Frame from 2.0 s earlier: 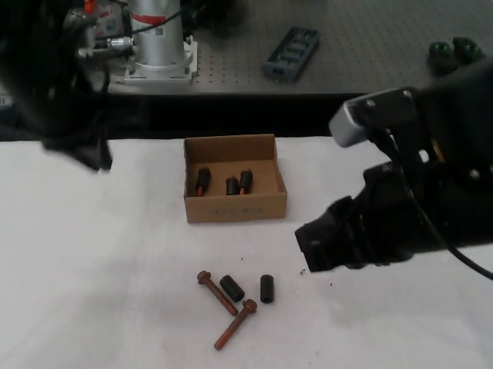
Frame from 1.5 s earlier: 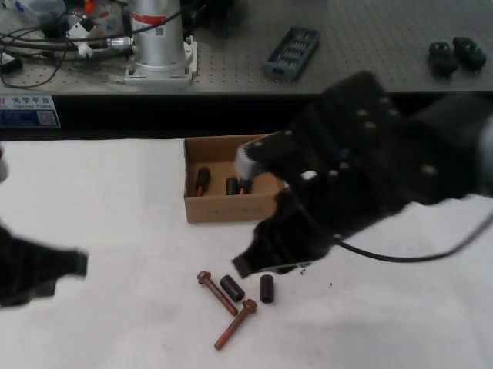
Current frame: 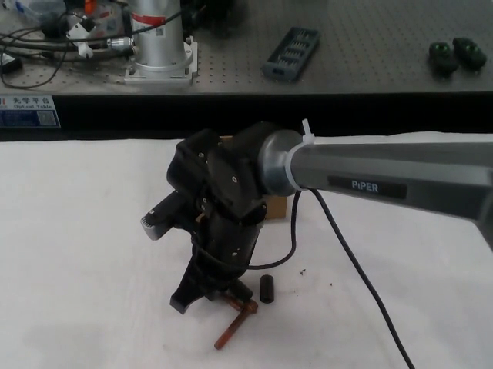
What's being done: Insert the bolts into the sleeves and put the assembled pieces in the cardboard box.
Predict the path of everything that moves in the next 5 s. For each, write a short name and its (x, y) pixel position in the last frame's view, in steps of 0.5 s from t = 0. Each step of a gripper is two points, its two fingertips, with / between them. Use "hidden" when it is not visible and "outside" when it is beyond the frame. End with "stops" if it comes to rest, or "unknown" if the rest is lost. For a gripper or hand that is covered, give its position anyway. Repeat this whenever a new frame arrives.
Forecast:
copper bolt: (223, 295) (280, 239) (359, 198) (491, 211) hidden hidden hidden hidden hidden hidden hidden
robot's left gripper: outside (6, 235)/(8, 245) (91, 214)/(97, 226) (221, 206)/(225, 217) (248, 201)/(260, 226) (248, 193)/(260, 218) (263, 199)/(273, 221) (257, 224)/(266, 243) (266, 233)/(277, 251) (269, 236)/(275, 246) (280, 236)/(286, 246)
robot's right gripper: (210, 295)/(212, 291) (198, 202)/(202, 199) (359, 189)/(363, 185) outside outside outside outside outside outside outside outside

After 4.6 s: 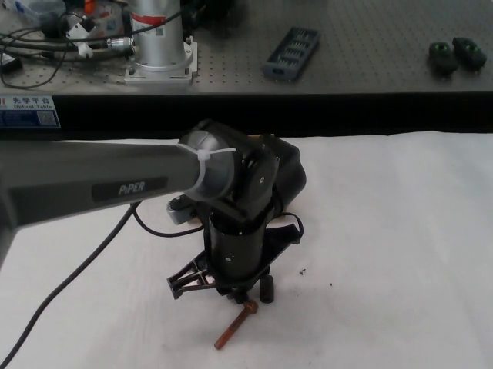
copper bolt: hidden hidden hidden (491, 197) (400, 194) (328, 213) (307, 217) (295, 215) (287, 211) (294, 200) (297, 202)
black sleeve: (240, 291) (250, 285) hidden (277, 248) (272, 303) (281, 284) (284, 275) (285, 276) (285, 273) (287, 258) (284, 248)
robot's left gripper: (269, 236)/(276, 246) (284, 229)/(288, 240) (313, 117)/(312, 132) (296, 144)/(296, 164) (260, 217)/(260, 236) (274, 205)/(275, 221) (272, 192)/(274, 210) (272, 192)/(275, 210) (271, 190)/(274, 208) (264, 169)/(269, 187) (263, 166)/(268, 185)
robot's right gripper: outside outside outside outside (382, 179)/(383, 175) (318, 204)/(317, 198) (293, 213)/(292, 206) (280, 203)/(280, 197) (280, 206)/(280, 200) (301, 185)/(301, 179) (299, 204)/(299, 198)

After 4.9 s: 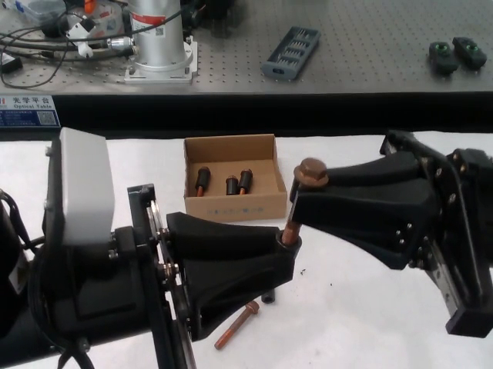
copper bolt: (300, 200) (284, 209) (242, 183) (214, 153) (239, 116) (236, 124) (227, 127) (223, 174) (217, 181) (213, 188) (213, 190)
black sleeve: (287, 251) (275, 232) (239, 189) (216, 145) (241, 109) (237, 115) (228, 119) (223, 168) (219, 177) (215, 185) (215, 186)
robot's left gripper: (262, 165)/(268, 184) (245, 134)/(251, 153) (167, 68)/(178, 89) (214, 12)/(218, 35) (262, 20)/(262, 39) (246, 47)/(245, 61) (248, 65)/(247, 76) (241, 111)/(240, 122) (233, 124)/(232, 134) (233, 132)/(231, 147) (241, 113)/(240, 122)
robot's right gripper: (301, 198)/(300, 193) (298, 208)/(298, 183) (304, 196)/(303, 184) (357, 164)/(357, 162) (426, 217)/(428, 216) outside outside stops

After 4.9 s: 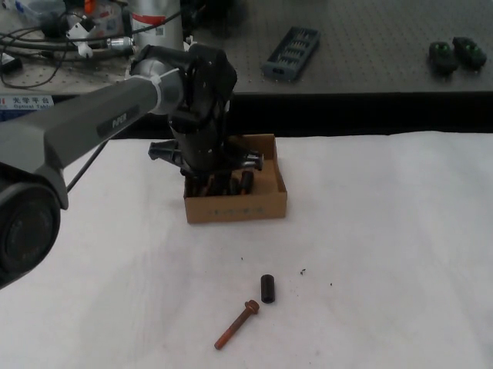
copper bolt: (238, 324) (238, 324) (238, 324) (238, 324) (238, 324) (238, 324) (238, 324) (237, 324) (243, 288) (228, 250) (185, 219)
robot's left gripper: (237, 121)/(236, 133) (240, 87)/(238, 93) (255, 65)/(252, 72) (247, 110)/(244, 117) (224, 197)/(221, 205) (268, 237)/(252, 263) (288, 246)/(272, 267) (287, 264)/(270, 281) (289, 249)/(285, 254) (253, 128)/(252, 136) (193, 98)/(194, 109)
robot's right gripper: outside outside outside outside (487, 284)/(490, 284) (485, 285)/(488, 285) (485, 285)/(488, 285) (485, 285)/(488, 285) (484, 285)/(487, 286) (447, 297)/(450, 297) (328, 290)/(330, 290)

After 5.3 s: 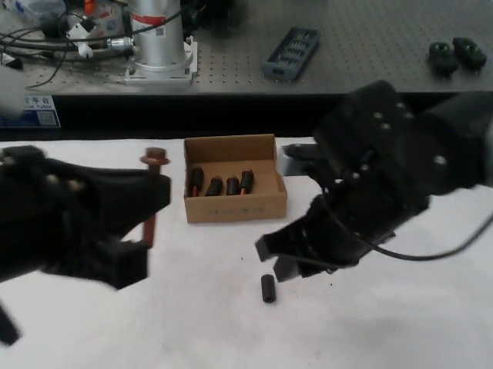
copper bolt: (153, 194) (87, 261) (87, 263) (90, 258) (161, 235) (254, 203) (307, 191) (328, 192) (330, 193) (330, 194) (328, 198)
black sleeve: (269, 289) (269, 289) (273, 288) (273, 288) (284, 296) (308, 318) (316, 319) (316, 295) (318, 267) (313, 258) (311, 265)
robot's left gripper: (125, 62)/(129, 76) (76, 130)/(79, 144) (77, 135)/(80, 148) (75, 134)/(78, 147) (183, 103)/(184, 116) (256, 102)/(257, 114) (337, 82)/(338, 97) (339, 84)/(341, 99) (342, 90)/(344, 105) (343, 88)/(345, 104) (335, 107)/(337, 121)
robot's right gripper: (278, 273)/(301, 269) (249, 271)/(269, 269) (261, 293)/(281, 290) (263, 293)/(272, 292) (269, 306)/(278, 301) (315, 290)/(321, 281) (322, 320)/(326, 307) (312, 299)/(317, 287) (318, 271)/(324, 260) (309, 266)/(315, 255) (307, 270)/(312, 259)

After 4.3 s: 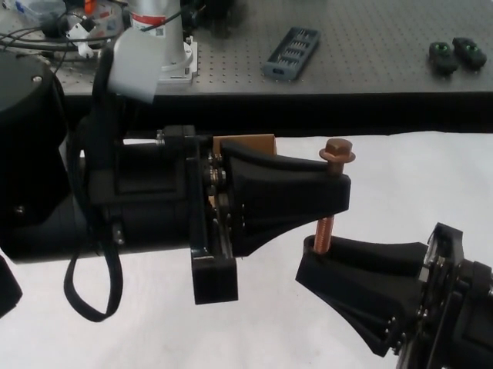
copper bolt: (331, 193) (329, 197) (327, 201) (331, 215) (338, 226) (349, 228) (346, 201) (321, 149) (285, 128) (261, 139) (267, 152)
black sleeve: (314, 256) (312, 262) (309, 268) (323, 259) (336, 246) (349, 228) (347, 191) (320, 138) (284, 117) (260, 131) (266, 146)
robot's left gripper: (343, 89)/(344, 104) (337, 102)/(339, 117) (336, 109)/(338, 123) (342, 127)/(343, 140) (342, 128)/(343, 142) (317, 61)/(329, 131) (268, 4)/(296, 84) (195, 47)/(217, 107) (125, 120)/(128, 161) (81, 133)/(81, 173) outside
robot's right gripper: (311, 263)/(317, 253) (309, 266)/(314, 255) (307, 270)/(312, 259) (334, 250)/(339, 239) (337, 248)/(341, 237) (349, 226)/(354, 216) (344, 200)/(351, 192) (324, 131)/(333, 129) (271, 116)/(279, 116) (259, 133)/(266, 133) (251, 164)/(257, 164)

